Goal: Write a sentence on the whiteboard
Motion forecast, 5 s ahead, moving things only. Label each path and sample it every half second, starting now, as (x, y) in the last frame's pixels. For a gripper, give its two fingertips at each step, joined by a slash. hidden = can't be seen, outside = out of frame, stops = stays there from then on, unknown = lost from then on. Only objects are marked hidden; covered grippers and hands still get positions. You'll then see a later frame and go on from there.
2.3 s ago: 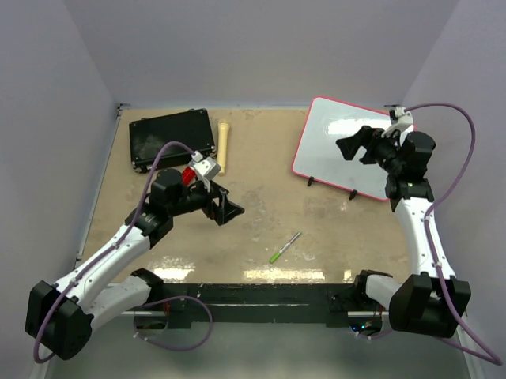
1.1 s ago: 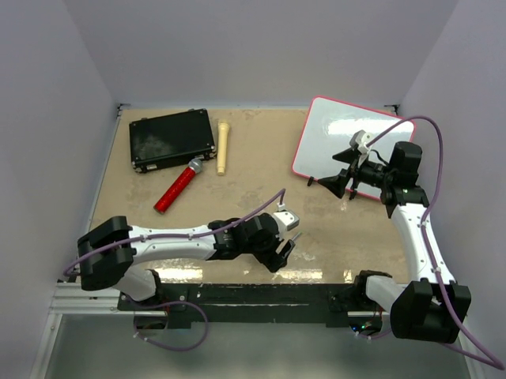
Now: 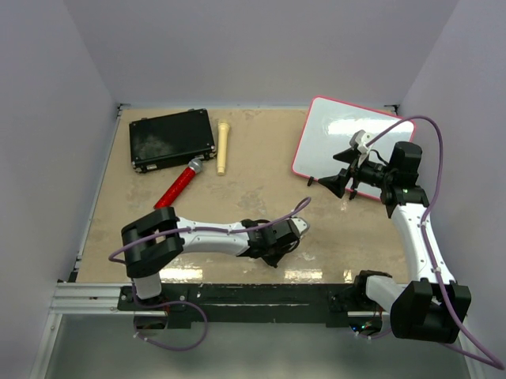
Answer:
robot's left gripper: (275, 257)/(277, 259) (266, 250)/(268, 253) (263, 229)/(263, 232) (262, 229)/(262, 232) (262, 225)/(263, 228) (267, 221)/(267, 224) (267, 222)/(268, 225) (265, 225)/(267, 228) (271, 219)/(272, 222) stops
robot's right gripper: (319, 179)/(334, 156) (319, 181)/(334, 157) (303, 214)/(303, 186) (292, 230)/(285, 207) (288, 229)/(283, 214) (285, 225)/(282, 216) (283, 223)/(280, 215) (286, 220)/(281, 201) (283, 217)/(279, 205) stops

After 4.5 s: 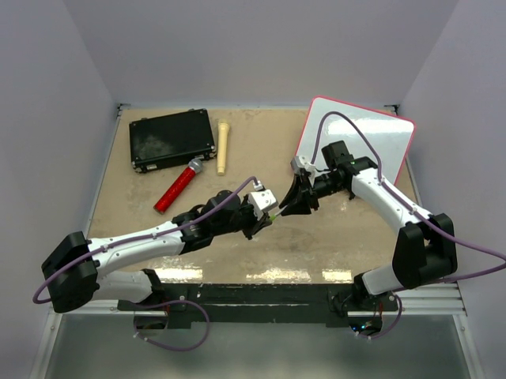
white marker pen: (287, 208) (287, 207) (287, 207) (288, 206) (288, 206) (288, 206) (289, 204) (291, 199) (294, 193) (302, 177) (308, 167)
green marker cap: (270, 220) (270, 219) (270, 218) (270, 217) (270, 217) (270, 217) (268, 219) (261, 224) (254, 230) hidden (254, 213)
robot's left gripper: (270, 218)/(271, 221) (269, 218)/(271, 221) (268, 217)/(270, 220) (268, 217)/(269, 219) (268, 218)/(270, 220) (269, 217)/(270, 220) (270, 217)/(271, 219) (270, 214)/(271, 217) (254, 230)/(255, 232) (245, 210)/(247, 211) (245, 207)/(251, 211)
robot's right gripper: (281, 214)/(279, 207) (281, 214)/(279, 207) (280, 215)/(278, 209) (280, 215)/(278, 209) (279, 214)/(279, 211) (280, 215)/(278, 211) (278, 213)/(277, 210) (279, 208)/(279, 206) (291, 195)/(290, 193) (300, 173)/(301, 170) (302, 170)/(303, 167)

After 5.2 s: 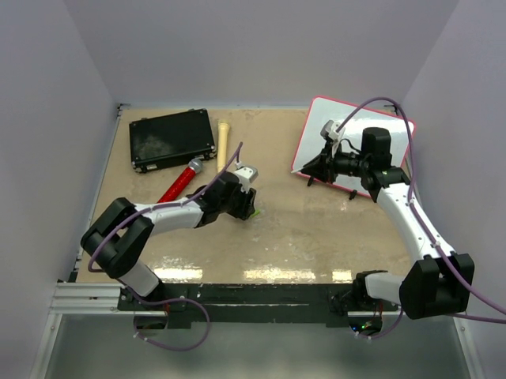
pink-framed whiteboard: (353, 148) (353, 148) (353, 148) (353, 148) (355, 147) (357, 147) (357, 146) (355, 139) (343, 137) (321, 148) (300, 158)
white marker pen: (308, 167) (316, 164) (318, 164) (317, 165) (316, 165) (316, 166) (317, 166) (317, 167) stops
robot's left gripper: (243, 204)/(254, 210) (266, 158)/(278, 166) (289, 148)/(295, 151) (301, 146)/(304, 148) (309, 148)/(310, 148) (313, 148)/(314, 148) (313, 145)/(313, 145) (313, 137)/(313, 137) (308, 127)/(308, 127) (284, 131)/(284, 131) (255, 158)/(256, 158)
robot's right gripper: (303, 169)/(304, 167) (311, 164)/(313, 162) (313, 164)/(314, 162) (312, 165)/(313, 163) (312, 166)/(313, 163) (311, 166)/(313, 164) (312, 167)/(313, 165) (313, 168)/(314, 166) (314, 168)/(315, 165) (318, 160)/(319, 156) (319, 163)/(320, 160)

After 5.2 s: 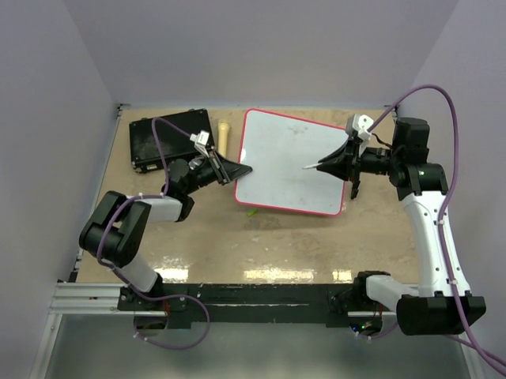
pink-framed whiteboard: (292, 162) (294, 158) (296, 154) (296, 154) (289, 171) (289, 185) (292, 193) (294, 191) (296, 187) (298, 183) (300, 185)
white marker pen: (321, 164) (320, 165) (319, 166) (318, 167) (317, 169) (316, 170) stops
robot's left gripper: (251, 167)/(251, 167) (248, 181)/(248, 181) (261, 145)/(261, 145) (258, 160)/(258, 161) (247, 178)/(247, 179) (247, 183)/(247, 183) (254, 192)/(254, 192) (257, 189)/(257, 189) (258, 184)/(259, 184) (262, 181)/(262, 181) (264, 176)/(265, 175)
robot's right gripper: (318, 165)/(319, 162) (317, 167)/(318, 164) (316, 167)/(317, 164) (315, 168)/(316, 165) (314, 170)/(315, 168) stops

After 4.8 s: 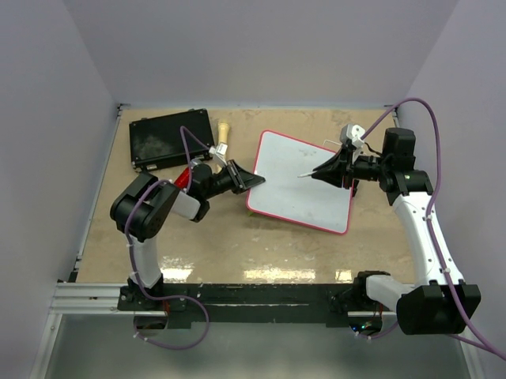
pink-framed whiteboard: (300, 182) (301, 190) (304, 189) (307, 187) (309, 185) (310, 185) (303, 191) (288, 191) (270, 173) (267, 152) (267, 153)
white marker pen: (315, 173) (315, 173) (315, 173) (315, 173) (315, 173) (315, 173) (315, 173) (316, 171) (319, 160) (318, 162) (317, 166)
wire stand with black feet: (341, 167) (345, 163) (349, 163) (352, 162) (355, 161) stops
robot's left gripper: (263, 179)/(264, 178) (266, 176)/(267, 175) (270, 173)/(273, 171) (272, 170)/(275, 169) (274, 166)/(277, 164) (275, 164)/(277, 163) (268, 172)/(269, 172) (249, 182)/(250, 183) (230, 181)/(232, 182) (234, 167)/(235, 168) (232, 175)/(234, 176)
robot's right gripper: (313, 173)/(314, 170) (313, 173)/(314, 170) (313, 173)/(313, 170) (313, 173)/(313, 170) (313, 173)/(313, 171) (313, 173)/(313, 171) (313, 174)/(313, 171) (313, 174)/(314, 171) (316, 160)/(317, 157) (314, 164)/(315, 161) (313, 167)/(314, 164)

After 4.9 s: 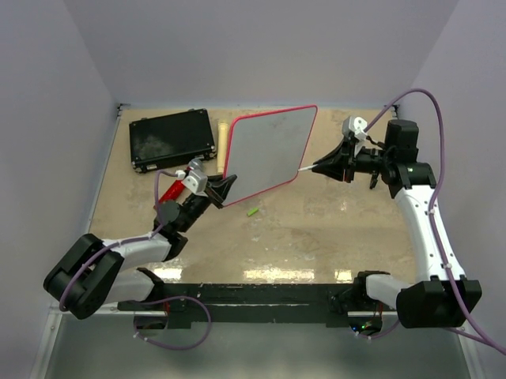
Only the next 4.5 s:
pink-framed whiteboard: (268, 153) (263, 152) (261, 152) (256, 152) (249, 152) (250, 152) (253, 151) (257, 150) (263, 149) (265, 146)
robot's left gripper: (233, 173)/(235, 175) (233, 187)/(234, 188) (231, 187)/(233, 188) (230, 190)/(232, 191) (227, 189)/(231, 191) (226, 182)/(230, 185) (228, 174)/(232, 177) (231, 171)/(235, 174) (234, 169)/(237, 171) (237, 163)/(238, 164)

